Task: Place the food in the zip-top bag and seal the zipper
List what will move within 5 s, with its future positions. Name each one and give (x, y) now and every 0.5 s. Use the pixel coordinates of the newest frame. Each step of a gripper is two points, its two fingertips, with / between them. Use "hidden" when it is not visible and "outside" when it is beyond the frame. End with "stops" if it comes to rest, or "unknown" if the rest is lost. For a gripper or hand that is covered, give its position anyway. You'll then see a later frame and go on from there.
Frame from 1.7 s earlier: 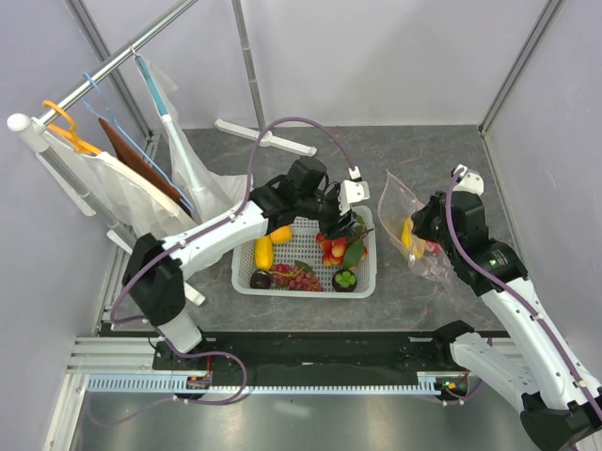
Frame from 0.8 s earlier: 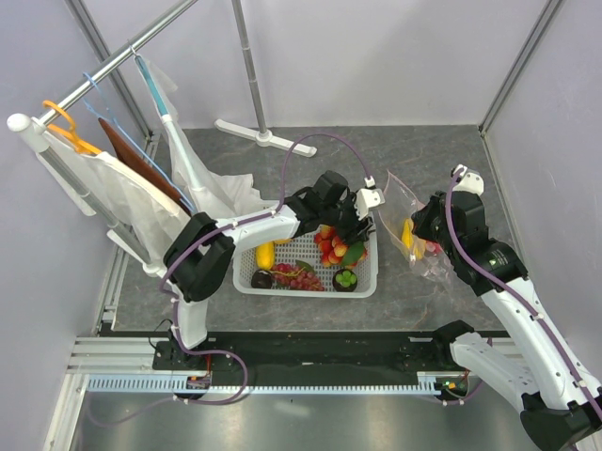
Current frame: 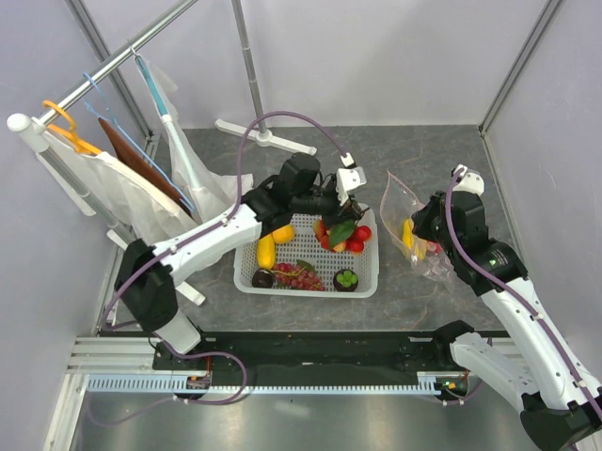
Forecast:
clear zip-top bag: (414, 232) (415, 233) (418, 235) (416, 236) (415, 237) (413, 238) (410, 236) (406, 224) (402, 224) (400, 229) (400, 229)
red lychee bunch with leaf: (340, 235) (368, 192) (395, 180) (395, 203) (387, 228) (388, 236) (394, 235) (400, 226) (400, 228) (400, 234) (400, 234)
yellow banana: (412, 240) (413, 240) (415, 239) (416, 241) (419, 245) (416, 249) (412, 257) (409, 253) (407, 256) (407, 263) (407, 263)
robot's left gripper: (361, 216)/(361, 216) (372, 172)/(372, 172) (411, 142)/(411, 142) (400, 180)/(400, 180) (395, 204)/(395, 204) (401, 220)/(401, 220) (395, 204)/(396, 232) (346, 153)/(358, 186) (290, 223)/(299, 251) (282, 224)/(290, 248) (284, 225)/(290, 248)
robot's right gripper: (416, 215)/(416, 215) (414, 216)/(414, 216) (415, 210)/(415, 210) (418, 208)/(418, 208) (419, 204)/(419, 204) (410, 203)/(410, 203) (409, 202)/(409, 202) (425, 181)/(425, 181) (420, 201)/(420, 201) stops

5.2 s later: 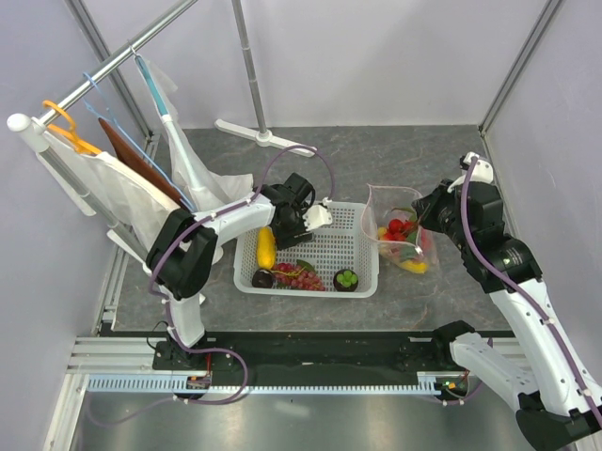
orange: hidden (327, 194) (382, 200) (388, 219) stops
red grape bunch: (299, 278) (299, 278) (299, 278) (299, 278) (299, 278) (299, 278) (299, 278) (302, 266) (306, 254) (315, 235) (352, 183)
robot's left gripper: (282, 227)/(287, 247) (324, 187)/(330, 206) (392, 195)/(395, 217) (352, 178)/(366, 206) (282, 236)/(290, 260) (291, 250)/(296, 270) (293, 260)/(296, 283) (303, 235)/(306, 248) (302, 241)/(305, 254) (312, 228)/(313, 230) (343, 176)/(344, 178)

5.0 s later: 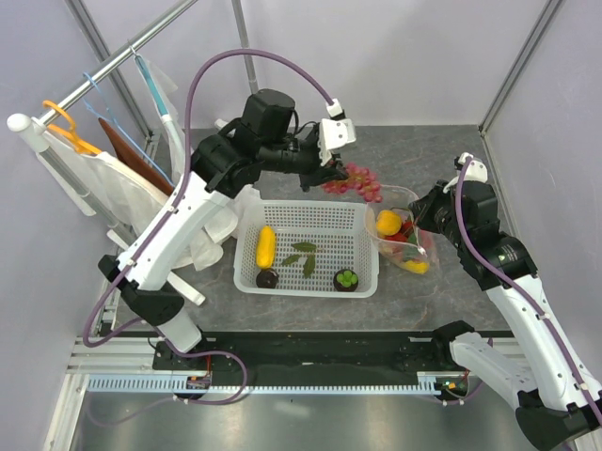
red grape bunch: (354, 181) (393, 215) (397, 214) (391, 229) (392, 237) stops
mangosteen with green cap: (346, 280) (346, 280) (346, 280) (346, 280) (346, 280) (346, 280) (346, 277) (343, 268) (351, 223) (380, 201) (375, 220)
robot's left gripper: (348, 175)/(349, 177) (395, 203)/(395, 204) (401, 200)/(401, 201) (387, 196)/(389, 220) (334, 222)/(339, 244) (346, 262)/(352, 281) (340, 262)/(348, 280) (338, 257)/(345, 272) (332, 212)/(338, 231) (386, 191)/(393, 210) (330, 186)/(342, 214)

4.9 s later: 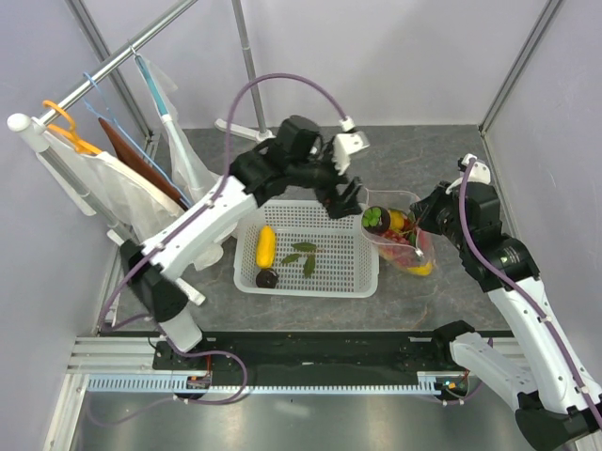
oblong yellow fruit: (266, 247) (266, 247) (268, 248) (274, 250) (283, 246) (317, 221) (389, 196) (397, 190) (399, 219) (398, 231) (400, 228)
robot's left gripper: (348, 183)/(361, 210) (262, 228)/(280, 249) (254, 239)/(279, 251) (270, 241)/(292, 251) (282, 247)/(294, 255) (323, 184)/(331, 193) (396, 179)/(400, 191) (396, 174)/(405, 176) (395, 204)/(410, 203) (338, 187)/(361, 193) (288, 225)/(303, 246)

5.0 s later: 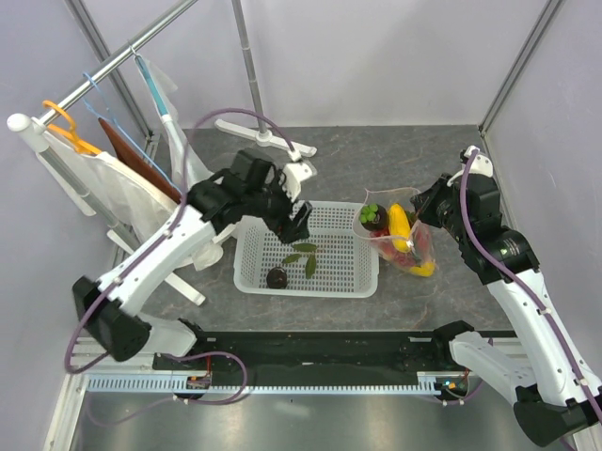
clear zip-top bag: (398, 231) (398, 231) (398, 231) (398, 231) (398, 231) (398, 233) (399, 234) (400, 234) (400, 235) (410, 233) (418, 239)
red lychee bunch with leaf: (400, 240) (400, 240) (400, 240) (400, 240) (400, 240) (400, 241) (400, 242) (400, 243) (400, 244) (404, 250) (405, 263)
red grape bunch: (391, 241) (391, 241) (391, 241) (391, 241) (391, 241) (391, 241) (393, 242) (393, 243) (394, 244) (405, 248) (413, 260)
oblong yellow fruit: (400, 228) (400, 228) (400, 228) (400, 228) (400, 229) (401, 231) (401, 232) (402, 233) (402, 234) (416, 229) (433, 240)
dark round fruit: (277, 278) (277, 278) (277, 278) (288, 258) (348, 183) (403, 205) (399, 209) (397, 212) (397, 212) (409, 208) (420, 219)
yellow banana: (419, 268) (419, 268) (419, 268) (419, 268) (419, 268) (419, 268) (419, 268) (420, 269) (420, 269) (421, 273) (425, 283)
robot's left gripper: (293, 213)/(308, 235) (269, 254)/(279, 275) (275, 262)/(284, 283) (273, 269)/(279, 283) (344, 172)/(351, 190) (400, 201)/(405, 218) (395, 193)/(408, 220) (369, 215)/(360, 248) (370, 231)/(366, 239) (370, 236)/(370, 236) (421, 228)/(421, 228)
robot's right gripper: (415, 199)/(415, 199) (415, 199)/(415, 199) (414, 200)/(414, 200) (415, 200)/(415, 200) (416, 201)/(416, 201) (417, 203)/(417, 203) (421, 203)/(421, 203) (416, 205)/(416, 205) (416, 206)/(416, 206) (416, 206)/(416, 206) (438, 193)/(438, 193)

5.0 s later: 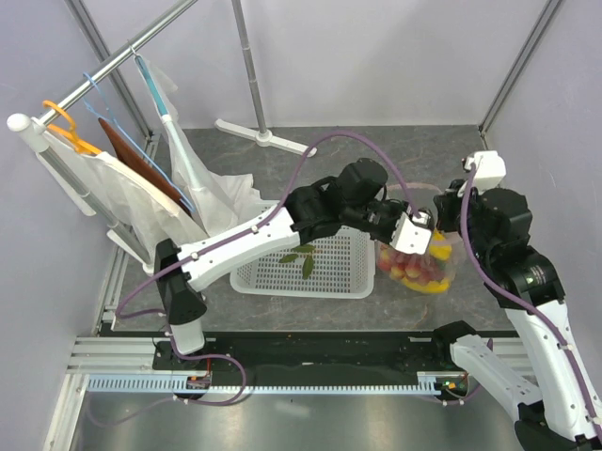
clear zip-top bag: (418, 240) (420, 251) (412, 253) (405, 251) (403, 251) (400, 249) (399, 252) stops
red grape bunch: (413, 261) (412, 270) (408, 268) (405, 267) stops
oblong yellow fruit: (434, 241) (433, 252) (418, 243) (410, 240) (409, 243) stops
dark round fruit: (420, 221) (416, 247) (402, 249) (392, 246) (389, 248) stops
robot's left gripper: (420, 231)/(420, 231) (406, 243)/(406, 243) (392, 221)/(392, 221) (387, 217)/(387, 217) (382, 225)/(382, 225) (380, 222)/(380, 225) (397, 213)/(389, 237) (423, 224)/(416, 243) (425, 237)/(422, 244) (420, 239)/(420, 239) (402, 220)/(402, 220)
robot's right gripper: (437, 197)/(437, 197) (416, 203)/(454, 192) (415, 237)/(450, 213) (420, 251)/(442, 230) (423, 242)/(433, 233) (424, 234)/(424, 234) (416, 238)/(416, 238) (417, 241)/(417, 241) (418, 242)/(418, 242) (421, 244)/(421, 244) (418, 250)/(425, 239)

